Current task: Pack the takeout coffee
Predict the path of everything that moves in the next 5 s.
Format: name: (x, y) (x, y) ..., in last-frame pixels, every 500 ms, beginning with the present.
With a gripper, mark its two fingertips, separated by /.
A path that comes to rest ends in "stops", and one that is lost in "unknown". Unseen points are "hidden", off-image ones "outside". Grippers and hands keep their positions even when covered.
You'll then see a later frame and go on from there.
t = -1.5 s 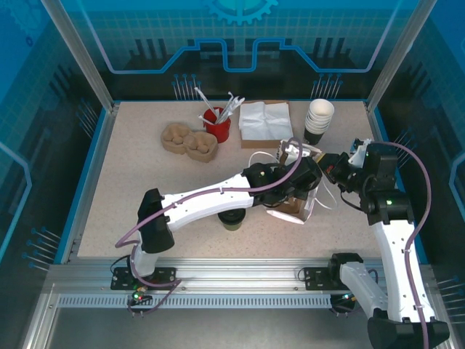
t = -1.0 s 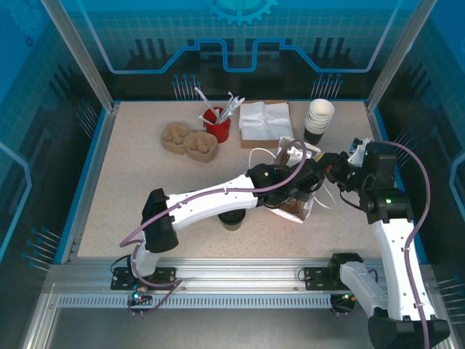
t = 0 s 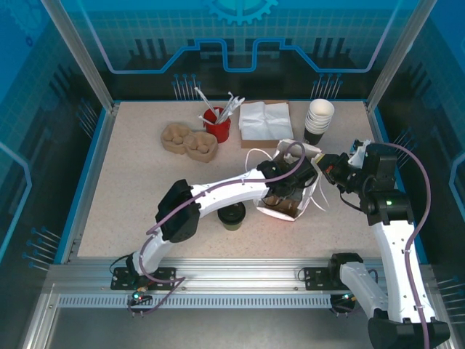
red and white paper bag: (288, 181) (288, 179) (289, 178) (288, 178) (289, 179) (289, 181) (286, 188) (286, 184) (287, 179) (289, 169) (287, 173)
brown pulp cup carrier: (286, 194) hidden hidden hidden hidden hidden (284, 197) (284, 193) (284, 187) (282, 174) (280, 181)
robot's left gripper: (288, 190)/(292, 191) (285, 193)/(288, 194) (286, 194)/(290, 195) (284, 198)/(288, 199) (287, 201)/(290, 202) (287, 201)/(290, 202) (292, 180)/(296, 181) (294, 164)/(298, 165) (245, 140)/(257, 142) (197, 168)/(214, 172) (211, 193)/(227, 199)
robot's right gripper: (318, 161)/(318, 161) (317, 161)/(317, 161) (316, 158)/(316, 158) (314, 158)/(314, 158) (317, 159)/(317, 159) (317, 159)/(317, 159) (319, 163)/(319, 163) (320, 162)/(320, 162) (313, 155)/(313, 155) (306, 138)/(306, 138) (309, 143)/(309, 143)

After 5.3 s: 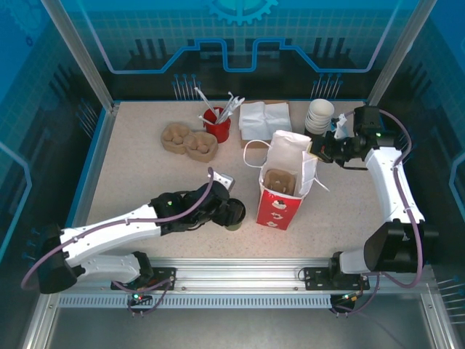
red and white paper bag: (285, 181) (285, 181) (285, 181) (285, 181) (285, 181) (285, 181) (285, 181) (285, 181) (285, 181) (278, 180) (271, 179)
green coffee cup with black lid: (232, 214) (232, 214) (232, 214) hidden hidden hidden hidden (217, 167) (215, 169) (219, 166) (223, 163)
robot's left gripper: (216, 198)/(237, 208) (218, 202)/(240, 213) (219, 205)/(239, 215) (218, 206)/(238, 215) (219, 207)/(237, 214) (220, 204)/(237, 211) (215, 175)/(233, 182) (201, 160)/(221, 167) (198, 160)/(218, 167) (198, 155)/(218, 160) (202, 152)/(222, 158)
robot's right gripper: (309, 152)/(309, 152) (309, 145)/(317, 151) (315, 137)/(325, 142) (317, 131)/(327, 136) (315, 129)/(324, 133) (310, 129)/(319, 130) (296, 127)/(305, 122) (291, 136)/(296, 130) (293, 137)/(297, 132) (291, 140)/(291, 140) (286, 137)/(286, 137)

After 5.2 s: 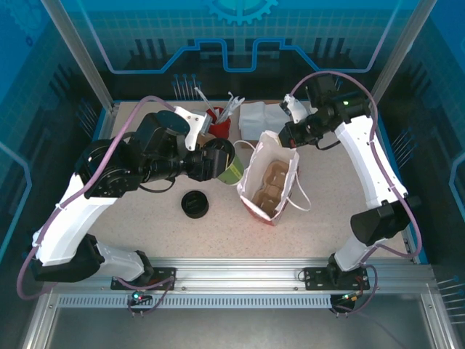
red and white paper bag: (269, 179) (256, 179) (250, 178) (249, 178) (248, 178) (248, 178) (248, 177) (246, 175) (244, 174) (242, 173) (241, 172)
brown pulp cup carrier: (271, 188) (259, 187) (254, 186) (251, 187) (250, 188) (248, 189) (249, 187) (249, 185) (248, 184) (244, 183) (242, 181)
green coffee cup with black lid: (225, 161) (242, 163) (250, 167) (251, 172) (251, 174) (252, 175) (253, 173) (252, 171) (250, 169) stops
robot's left gripper: (206, 152)/(225, 158) (226, 153)/(245, 161) (235, 159)/(253, 168) (237, 162)/(255, 171) (242, 163)/(259, 172) (242, 167)/(259, 174) (241, 163)/(257, 170) (239, 161)/(256, 167) (235, 159)/(253, 164) stops
robot's right gripper: (280, 143)/(280, 143) (273, 146)/(273, 146) (266, 145)/(266, 145) (261, 147)/(261, 147) (259, 146)/(259, 146) (254, 147)/(254, 147) (251, 147)/(251, 147) (253, 145)/(253, 145) stops

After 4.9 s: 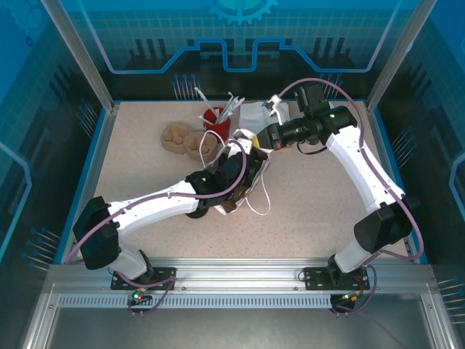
robot's left gripper: (235, 158)/(252, 162) (236, 157)/(254, 162) (236, 156)/(254, 162) (235, 154)/(253, 160) (235, 154)/(253, 159) (233, 157)/(250, 162) (233, 157)/(251, 163) (235, 166)/(252, 172) (236, 174)/(253, 180) (238, 173)/(255, 178) (242, 170)/(259, 174)
robot's right gripper: (254, 143)/(254, 143) (253, 142)/(253, 142) (251, 140)/(251, 140) (251, 139)/(251, 139) (250, 138)/(250, 138) (249, 137)/(249, 137) (247, 137)/(247, 137) (250, 142)/(250, 142) (254, 148)/(254, 148) (255, 150)/(256, 150) (263, 143)/(268, 143)

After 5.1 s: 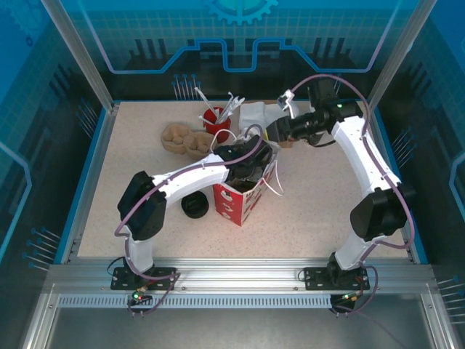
green coffee cup with black lid: hidden hidden hidden hidden (257, 174) (257, 173) (256, 171) (256, 170) (253, 171) (247, 173) (241, 175)
robot's left gripper: (243, 169)/(259, 174) (246, 167)/(262, 171) (248, 166)/(264, 170) (248, 165)/(266, 169) (246, 163)/(269, 167) (245, 159)/(269, 163) (242, 151)/(267, 155) (229, 130)/(257, 132) (167, 118)/(197, 114) (165, 124)/(192, 118) (170, 119)/(197, 114)
robot's right gripper: (263, 137)/(270, 137) (278, 125)/(288, 127) (278, 156)/(288, 162) (279, 154)/(290, 161) (279, 155)/(291, 162) (279, 156)/(290, 163) (279, 155)/(291, 162) (276, 153)/(288, 160) (273, 154)/(276, 156) (265, 159)/(266, 159) (252, 146)/(259, 149)

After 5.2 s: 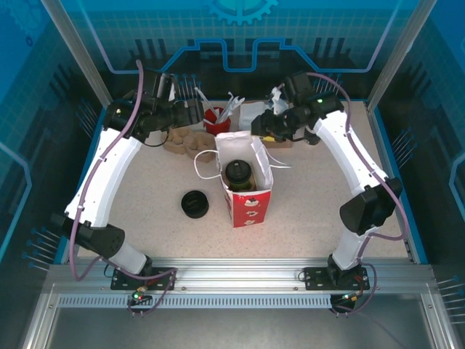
white paper-wrapped straw: (211, 124) (211, 124) (211, 124) (211, 124) (211, 124) (211, 124) (211, 123) (212, 118) (196, 99) (196, 116) (217, 153)
robot's left gripper: (171, 118)/(198, 112) (173, 112)/(199, 105) (172, 118)/(196, 111) (183, 127)/(203, 120) (191, 122)/(207, 117) (194, 120)/(206, 116) (197, 117)/(202, 116) (199, 111)/(200, 110) (176, 83)/(178, 83) (164, 101)/(166, 101) (189, 137)/(190, 138)
robot's right gripper: (251, 135)/(260, 138) (294, 117)/(303, 120) (295, 148)/(303, 152) (291, 157)/(300, 158) (294, 160)/(303, 160) (292, 163)/(302, 164) (292, 163)/(301, 164) (292, 163)/(302, 163) (297, 160)/(307, 160) stops

